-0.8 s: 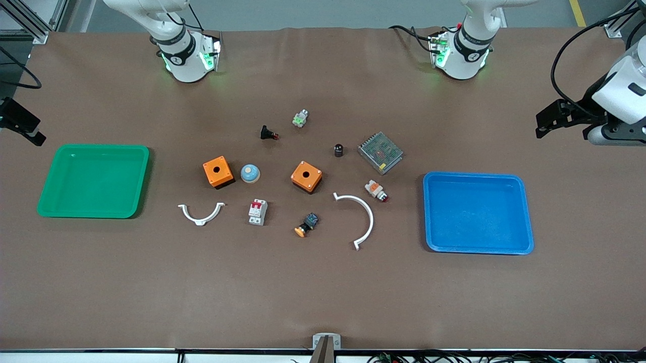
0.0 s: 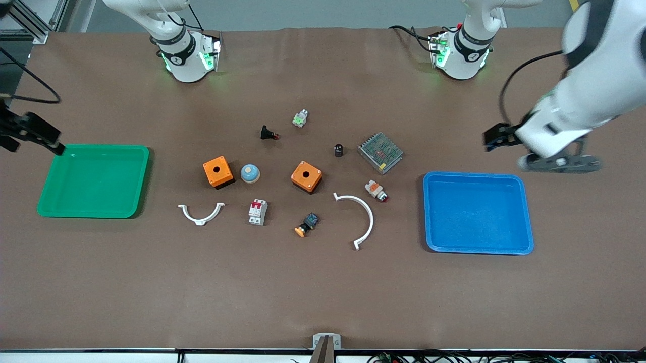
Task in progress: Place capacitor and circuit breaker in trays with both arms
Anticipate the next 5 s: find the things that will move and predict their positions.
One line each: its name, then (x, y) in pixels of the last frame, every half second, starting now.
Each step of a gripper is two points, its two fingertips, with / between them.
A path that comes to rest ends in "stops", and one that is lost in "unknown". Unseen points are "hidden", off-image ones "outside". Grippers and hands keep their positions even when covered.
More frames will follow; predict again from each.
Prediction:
white circuit breaker with red switches: (258, 212) (258, 212) (258, 212) (258, 212) (258, 212) (258, 212) (243, 211) (169, 205) (70, 195) (77, 191) (84, 187)
small black cylindrical capacitor: (338, 150) (338, 150) (338, 150) hidden hidden hidden hidden (394, 187) (466, 204) (503, 201) (501, 205)
robot's left gripper: (490, 148)/(529, 149) (406, 172)/(438, 169) (358, 168)/(384, 158) (332, 161)/(352, 148) (327, 155)/(344, 143) (331, 153)/(342, 145) (338, 161)/(345, 156) (395, 192)/(401, 185) (463, 203)/(469, 195) (503, 200)/(510, 194) (495, 204)/(502, 199)
robot's right gripper: (19, 148)/(61, 152) (119, 178)/(156, 178) (207, 196)/(240, 194) (238, 203)/(267, 204) (243, 204)/(269, 205) (248, 208)/(268, 209) (250, 211)/(261, 212) (161, 201)/(174, 203) (61, 192)/(73, 191) (67, 188)/(78, 188) (79, 183)/(89, 183)

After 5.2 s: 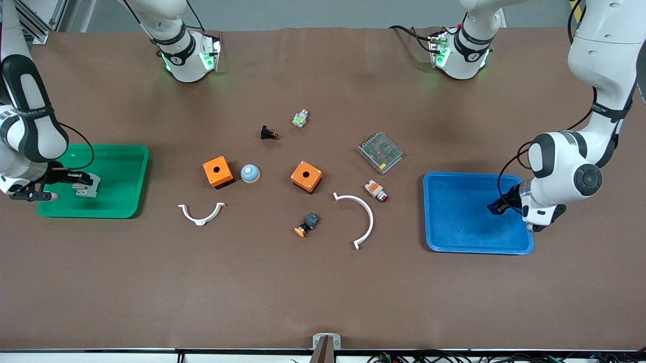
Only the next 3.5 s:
robot's left gripper: (491, 208)/(502, 199) (516, 219)/(536, 203) (580, 189)/(615, 178) (586, 137)/(628, 129) (580, 118)/(621, 110) (563, 118)/(604, 112) (556, 118)/(598, 113) (551, 116)/(594, 112)
robot's right gripper: (80, 182)/(90, 182) (55, 180)/(81, 180) (8, 164)/(41, 165) (27, 145)/(64, 147) (52, 147)/(89, 148) (50, 149)/(88, 151) (21, 147)/(62, 149) outside/(40, 146)

